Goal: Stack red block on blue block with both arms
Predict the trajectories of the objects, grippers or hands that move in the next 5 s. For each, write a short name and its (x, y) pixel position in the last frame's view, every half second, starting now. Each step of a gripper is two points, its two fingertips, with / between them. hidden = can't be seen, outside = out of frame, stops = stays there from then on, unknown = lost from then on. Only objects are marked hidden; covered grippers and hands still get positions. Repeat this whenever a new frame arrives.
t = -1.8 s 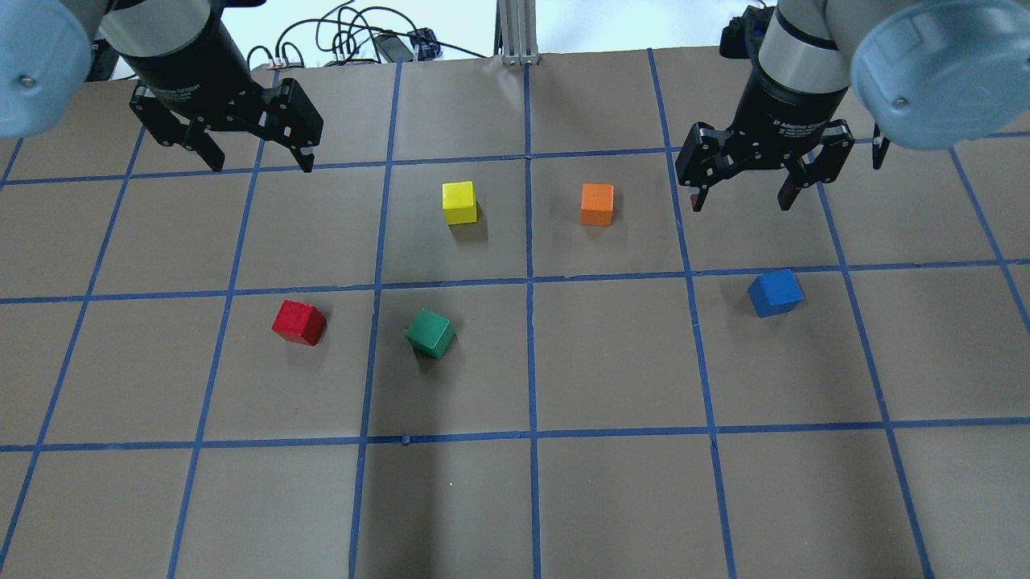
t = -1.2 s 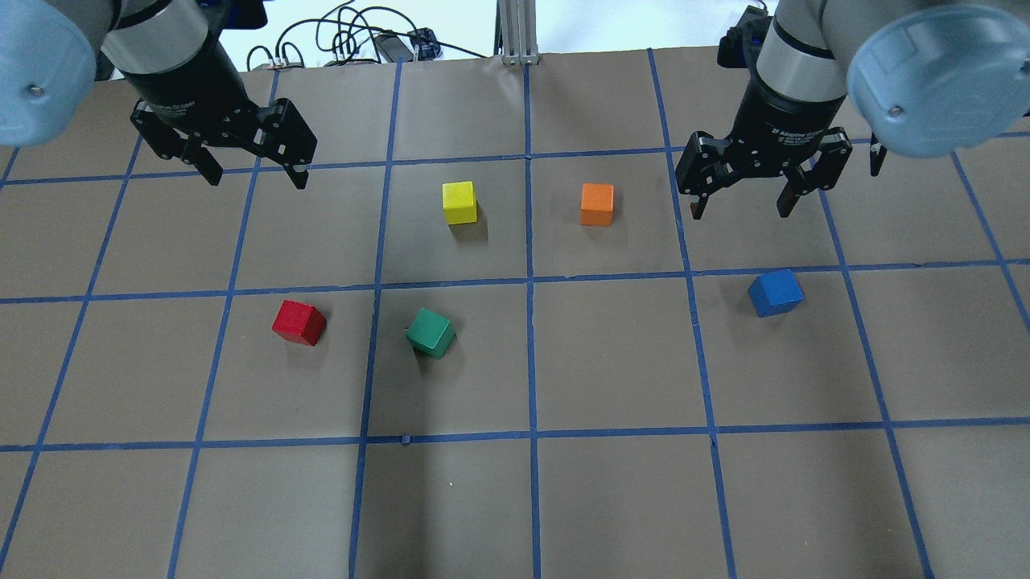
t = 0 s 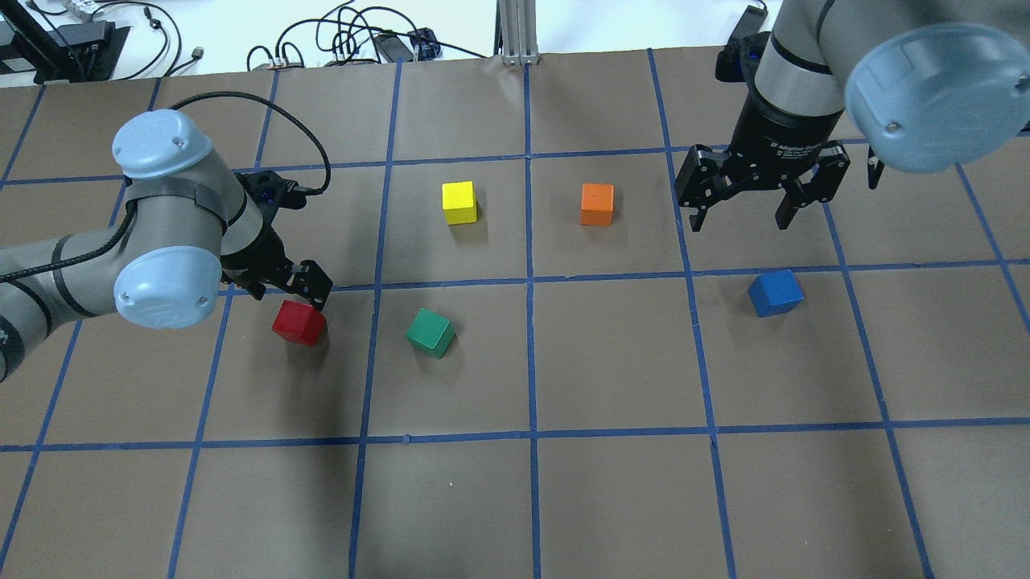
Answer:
red block: (299, 322) (299, 322) (301, 322) (325, 304) (388, 282) (475, 275) (519, 278) (528, 286) stops
robot's left gripper: (264, 294)/(320, 304) (276, 308)/(328, 318) (280, 318)/(329, 325) (302, 306)/(333, 309) (371, 259)/(404, 258) (467, 255)/(500, 251) (507, 281)/(540, 279) (499, 279)/(554, 275) (441, 238)/(501, 237) (312, 199)/(380, 203) (227, 171)/(306, 174)
robot's right gripper: (696, 226)/(775, 225) (698, 227)/(775, 220) (697, 223)/(773, 214) (696, 227)/(772, 218) (694, 221)/(770, 212) (694, 222)/(770, 213) (694, 222)/(770, 213) (694, 224)/(770, 214) (693, 224)/(768, 215) (680, 235)/(754, 225) (624, 248)/(693, 238)

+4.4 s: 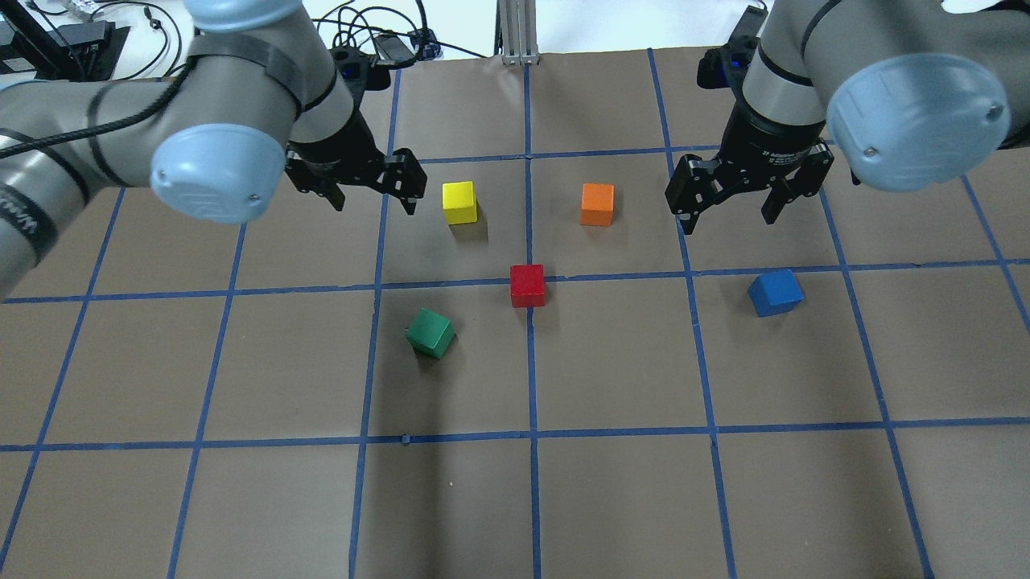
red block: (528, 286) (528, 286) (528, 286) (528, 286) (528, 286) (528, 286) (528, 286) (529, 286) (553, 266) (607, 250) (666, 236)
robot's left gripper: (348, 206)/(413, 209) (246, 181)/(322, 184) (209, 148)/(291, 151) (209, 158)/(292, 160) (212, 160)/(295, 163) (213, 161)/(295, 164) (220, 167)/(301, 169) stops
robot's right gripper: (687, 229)/(762, 220) (645, 248)/(715, 236) (565, 258)/(630, 250) (522, 279)/(585, 271) (503, 290)/(562, 288) (501, 290)/(558, 292) (502, 286)/(556, 288) (513, 290)/(546, 292) (533, 269)/(567, 273) (593, 240)/(629, 248) (634, 230)/(673, 237)

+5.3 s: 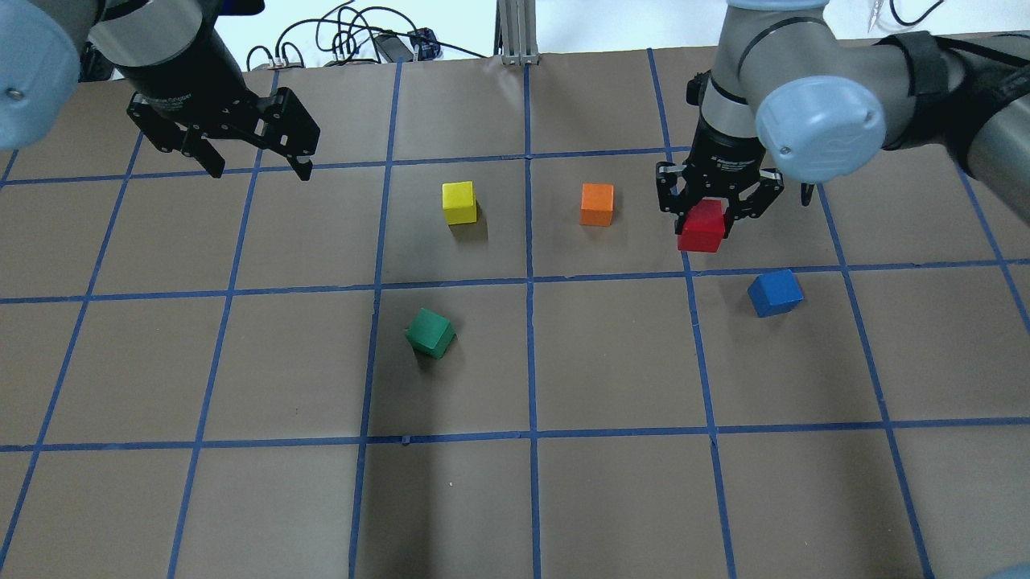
red block: (702, 227) (758, 223) (781, 236) (786, 245) (791, 254) (795, 263) (792, 271) stops
robot's right gripper: (680, 229)/(721, 233) (740, 227)/(780, 225) (762, 240)/(800, 234) (767, 249)/(804, 243) (769, 255)/(805, 248) (776, 269)/(812, 263) (774, 278)/(809, 273) (772, 281)/(808, 276) (763, 277)/(822, 268) (767, 247)/(831, 238) (747, 206)/(821, 198)

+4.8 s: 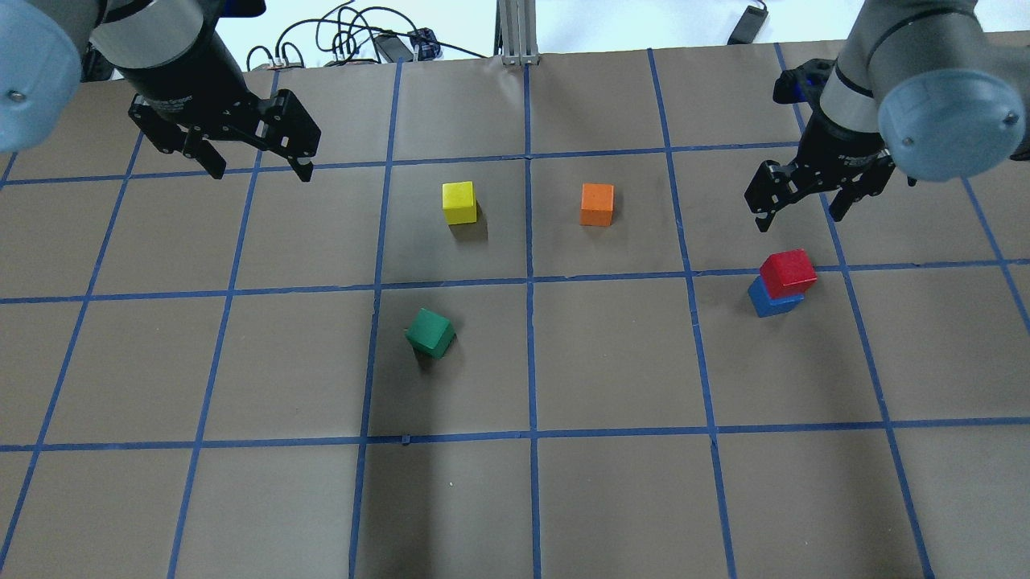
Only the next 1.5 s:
robot's right gripper: (761, 226)/(829, 217) (728, 196)/(808, 189) stops

